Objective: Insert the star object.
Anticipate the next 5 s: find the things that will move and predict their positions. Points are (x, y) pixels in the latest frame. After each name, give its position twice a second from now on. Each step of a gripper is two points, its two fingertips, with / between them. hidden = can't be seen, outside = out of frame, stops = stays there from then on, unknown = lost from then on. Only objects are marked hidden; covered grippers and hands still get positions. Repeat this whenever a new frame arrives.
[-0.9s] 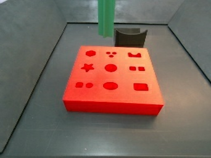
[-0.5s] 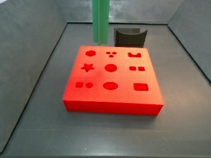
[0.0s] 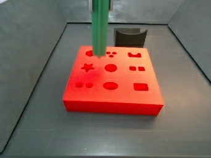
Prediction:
green star peg: (100, 27) (97, 32) (94, 37) (89, 40) (86, 41) (86, 41) (89, 41) (89, 41) (85, 41) (86, 44) (88, 47)
gripper: (108, 10)/(91, 11) (108, 14)/(91, 16) (103, 20)/(87, 22) (94, 27)/(78, 30) (91, 28)/(75, 31) (91, 29)/(75, 32) (97, 29)/(81, 31) (95, 29)/(80, 31) (90, 29)/(74, 31) (91, 29)/(75, 32) (95, 34)/(79, 36)

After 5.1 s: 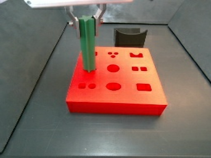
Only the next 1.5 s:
green star peg: (88, 47) (85, 52) (83, 58) (81, 61)
red block with shaped holes: (116, 79) (112, 80) (109, 80) (106, 80)
gripper: (94, 35)/(79, 37) (92, 45)/(77, 46) (88, 49)/(74, 51) (88, 49)/(73, 51)

